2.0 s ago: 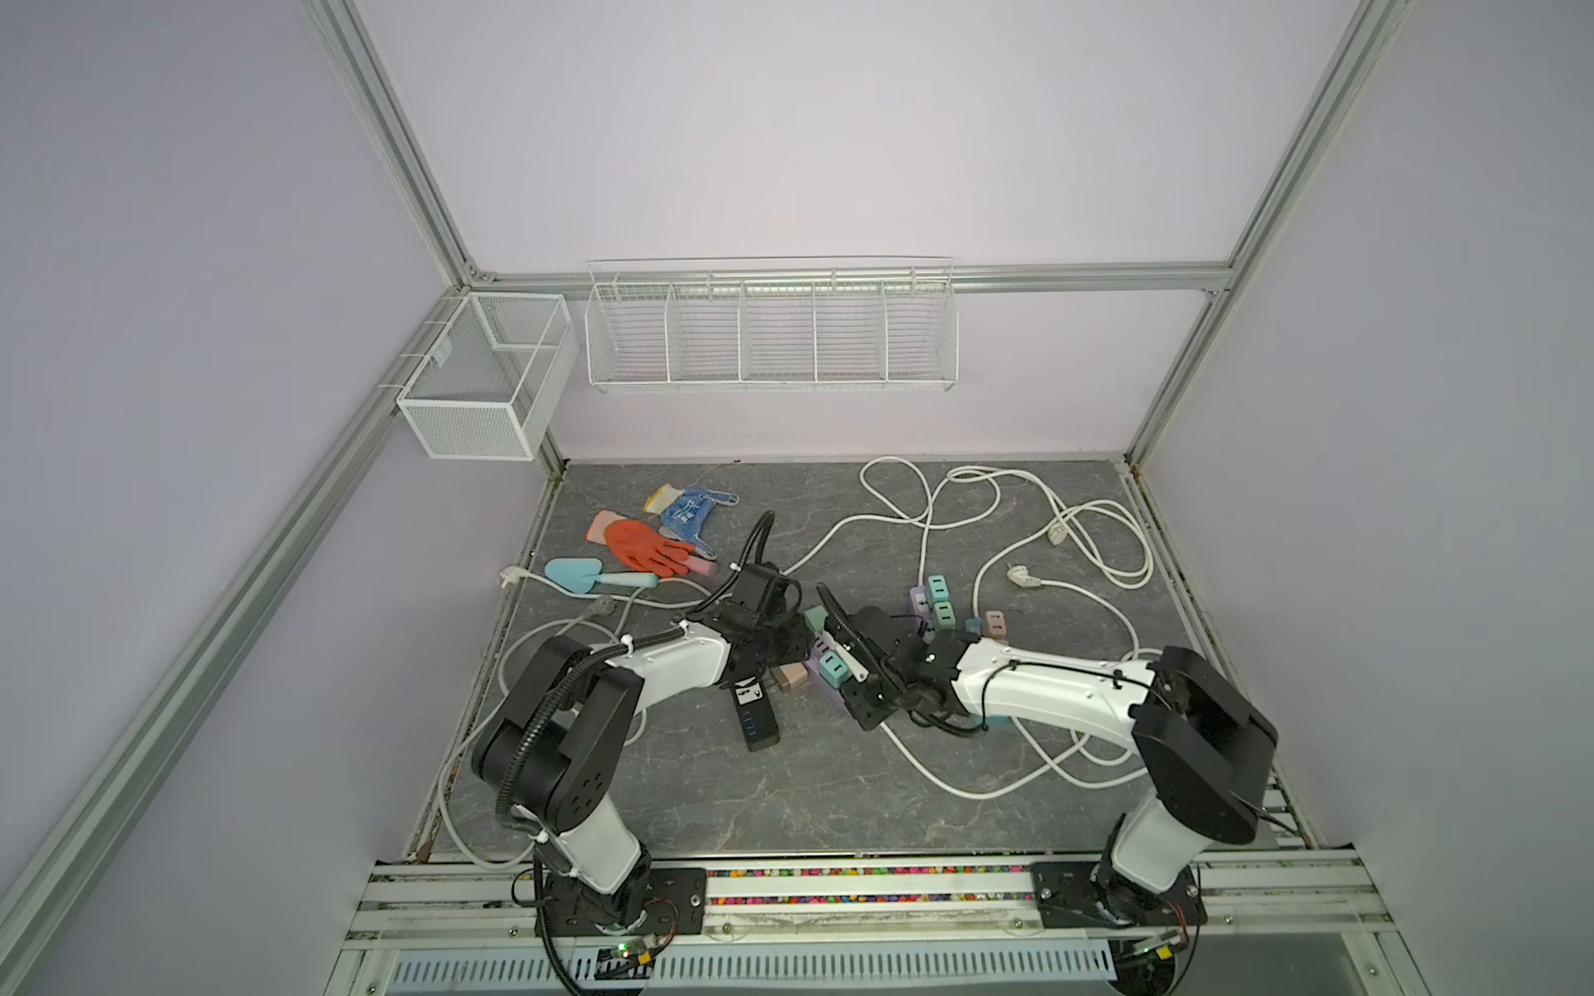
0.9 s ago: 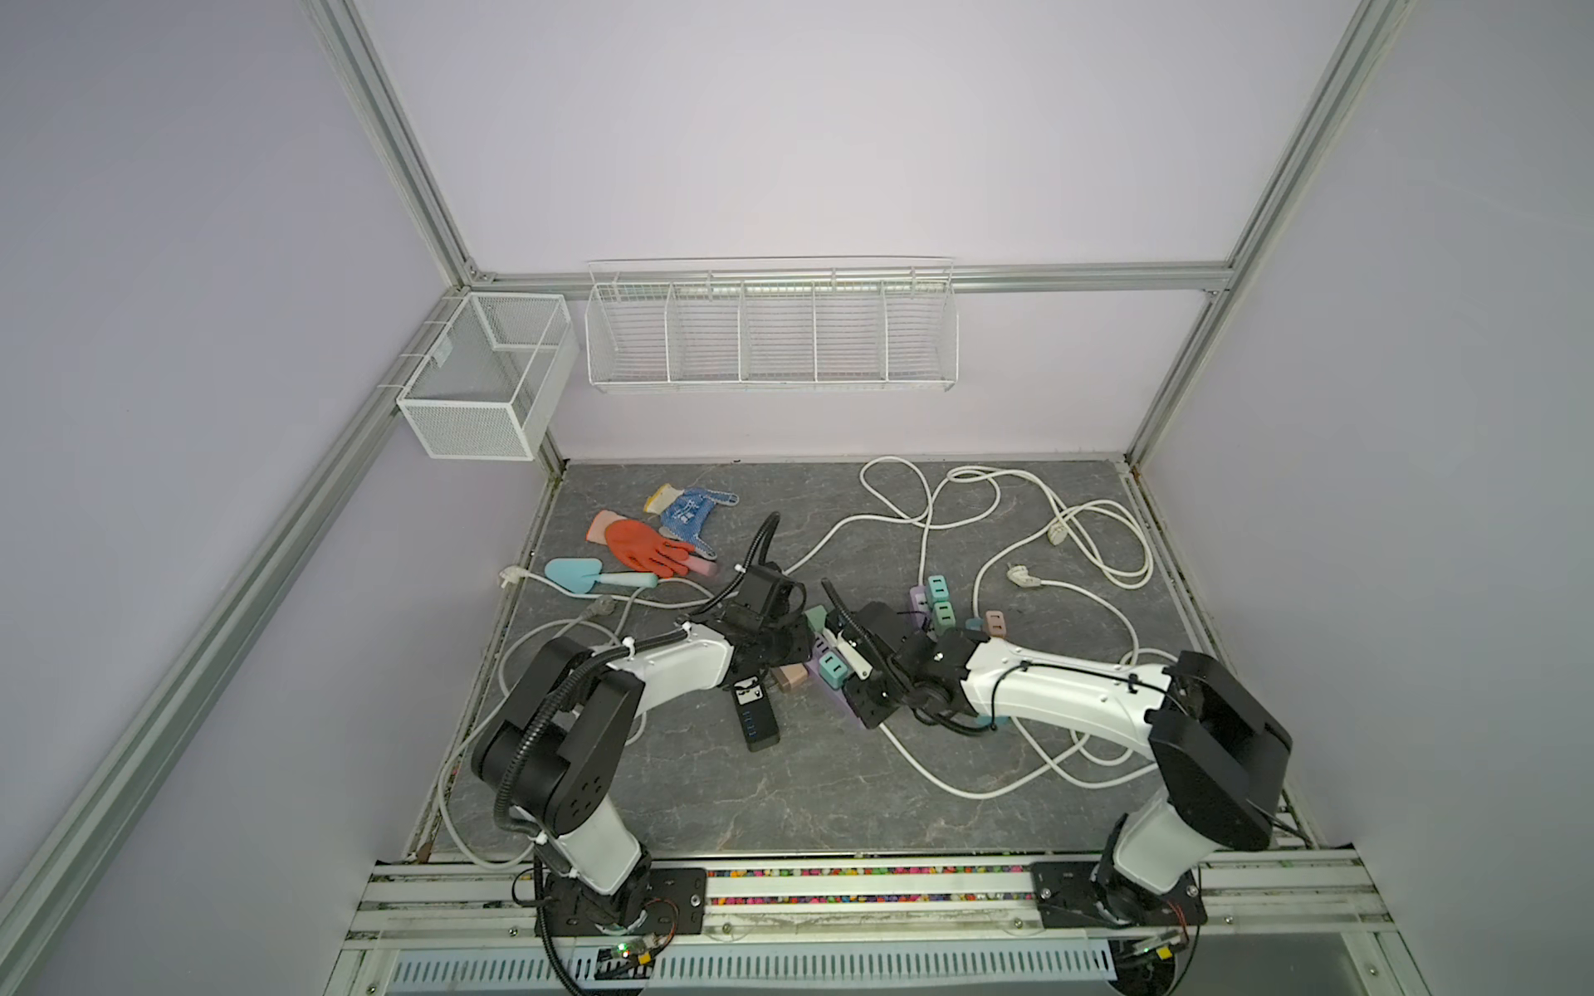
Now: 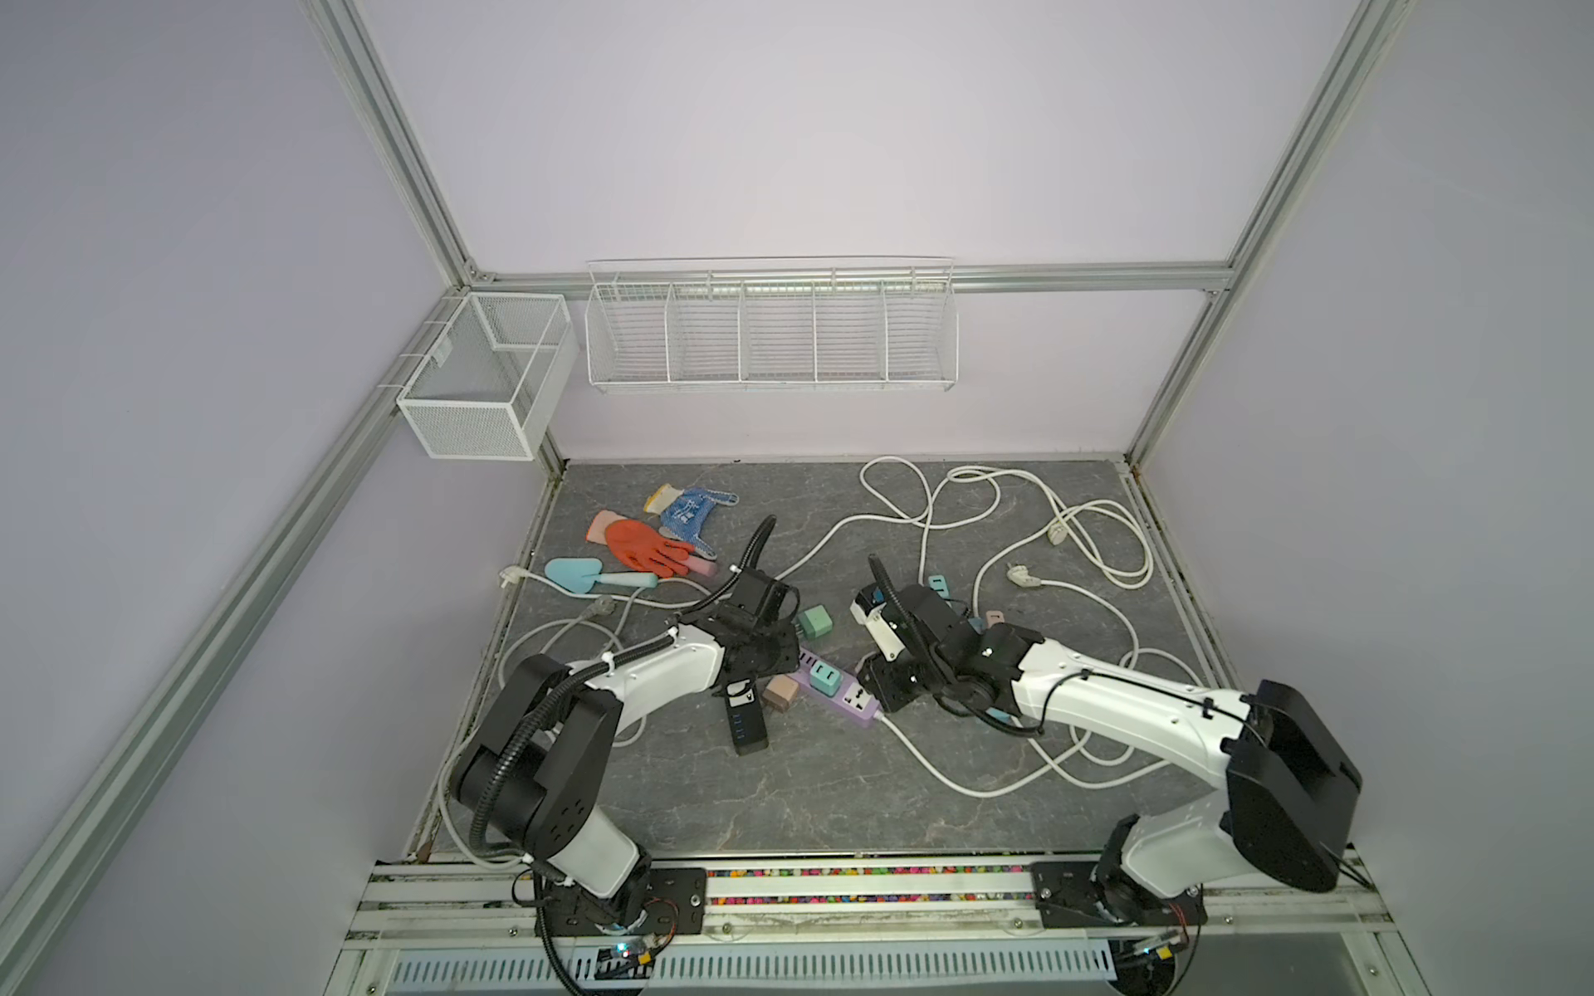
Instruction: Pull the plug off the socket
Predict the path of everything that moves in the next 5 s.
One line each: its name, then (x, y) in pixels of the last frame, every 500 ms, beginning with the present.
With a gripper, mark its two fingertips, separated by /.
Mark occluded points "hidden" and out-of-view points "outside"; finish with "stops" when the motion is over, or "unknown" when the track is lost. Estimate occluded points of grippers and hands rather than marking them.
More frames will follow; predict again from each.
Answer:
pink cube plug: (864, 672) (864, 657) hidden hidden hidden hidden hidden (842, 590) (842, 588) (842, 588) hidden
left gripper: (797, 642)/(792, 670) (780, 635)/(775, 665) (762, 630)/(757, 662) (752, 645)/(750, 675) (768, 645)/(762, 676) (780, 648)/(770, 680) (785, 650)/(772, 682) (783, 650)/(772, 682) (783, 647)/(773, 679) stops
right gripper: (859, 682)/(872, 662) (862, 667)/(869, 647) (842, 618)/(844, 598) (817, 605)/(819, 585) (825, 586)/(830, 569) (827, 591)/(835, 573) (829, 593)/(837, 575) (831, 591)/(839, 568) (840, 589)/(841, 561) (842, 632)/(839, 605) (825, 678)/(833, 651)

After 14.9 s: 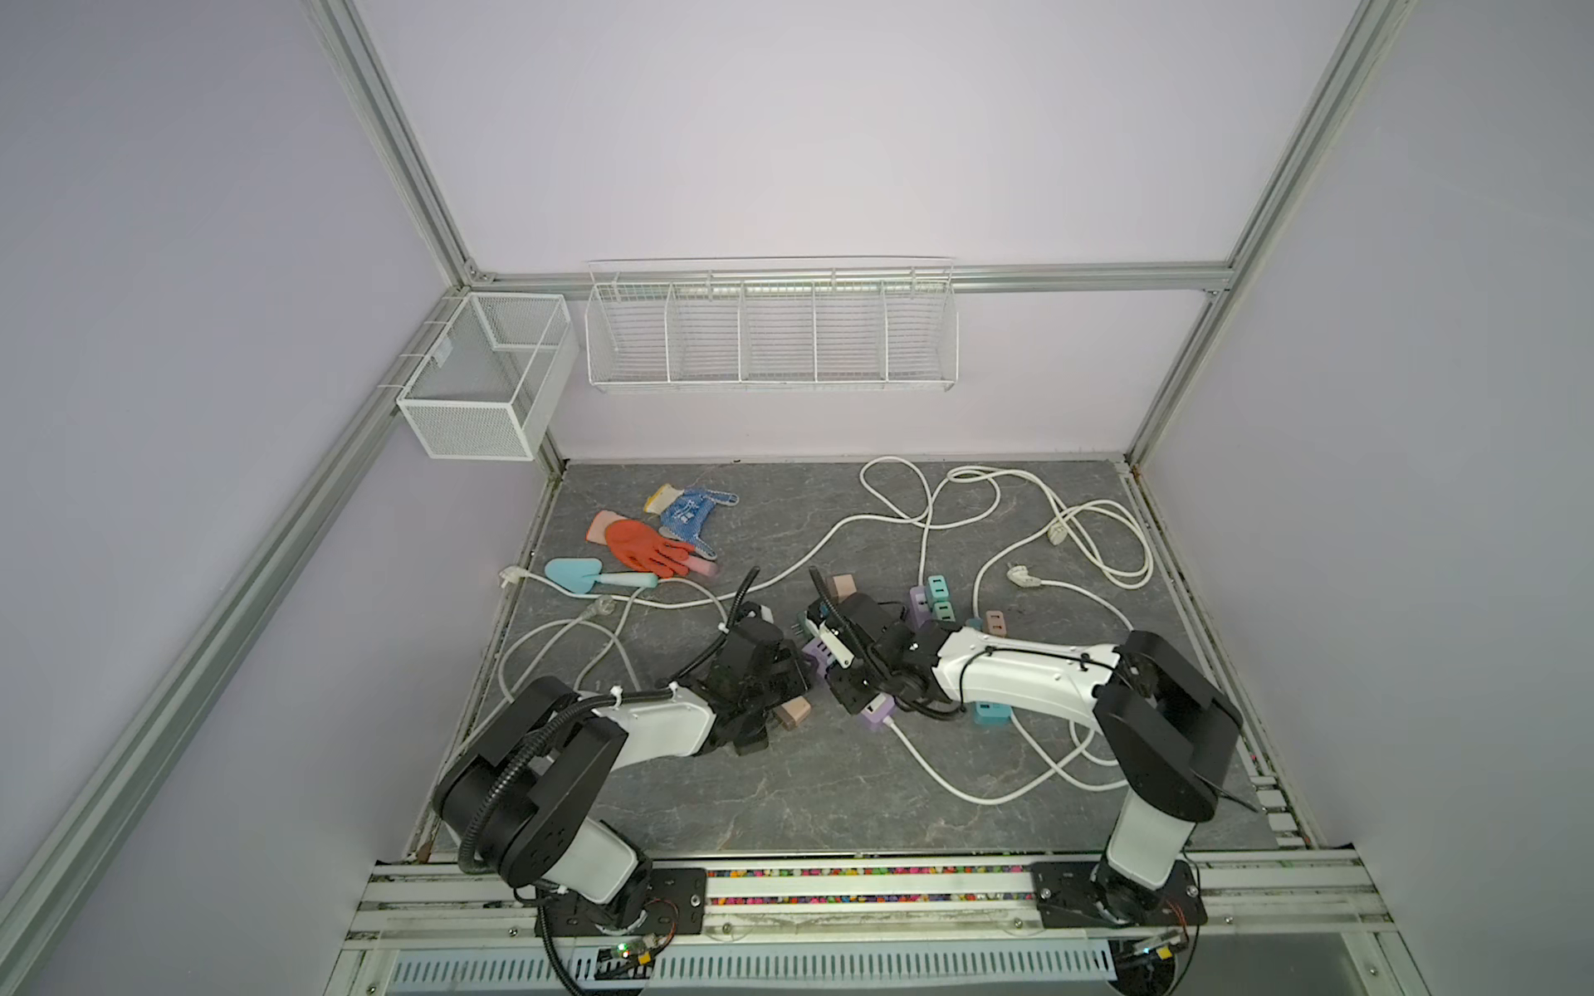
left gripper: (814, 655)/(804, 687) (812, 652)/(807, 685) (812, 652)/(807, 685) (812, 652)/(807, 685) (814, 652)/(807, 682) (802, 652)/(802, 685) (809, 620)/(814, 657) (814, 590)/(822, 632) (814, 585)/(821, 627) stops
right gripper: (829, 682)/(849, 665) (829, 682)/(849, 665) (832, 682)/(852, 665) (832, 682)/(852, 665) (834, 675)/(854, 657) (844, 637)/(862, 620) (857, 625)/(872, 608) (844, 620)/(849, 598) stops

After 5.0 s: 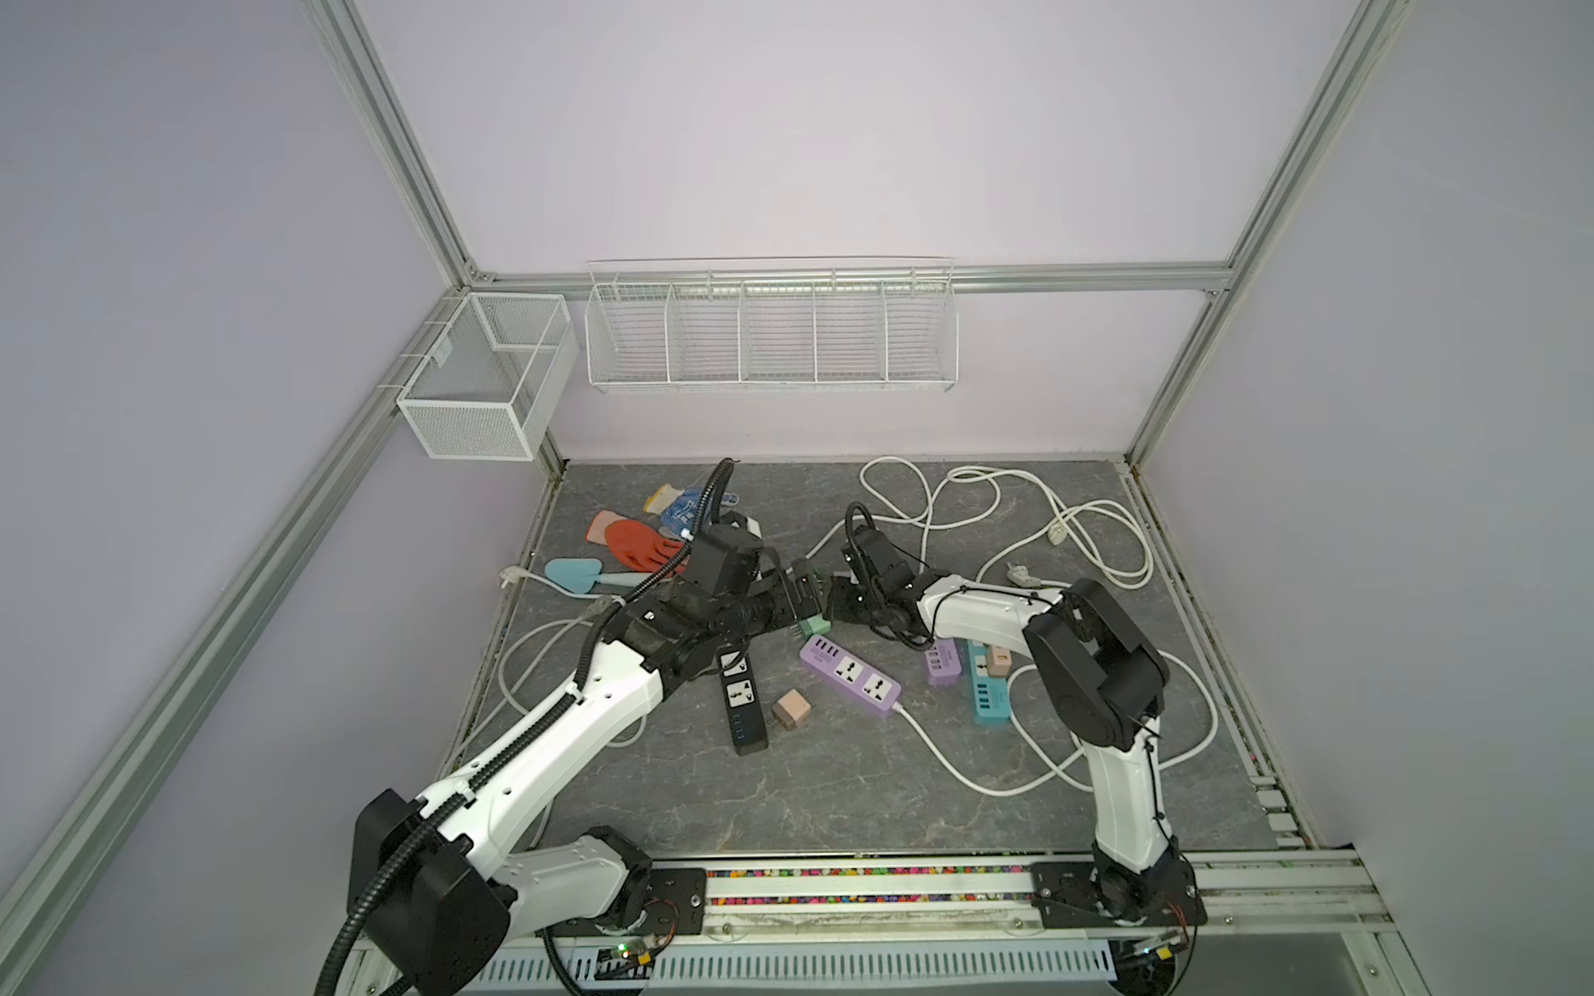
left gripper: (812, 575)/(819, 615) (821, 581)/(827, 620) (830, 587)/(835, 624) (870, 584)/(873, 620) (897, 592)/(896, 622) (909, 599)/(905, 626) (918, 603)/(912, 630) stops
right gripper: (832, 618)/(839, 595) (856, 611)/(860, 584) (879, 604)/(880, 572) (919, 614)/(919, 580) (934, 629)/(934, 596) (930, 630)/(930, 598) stops

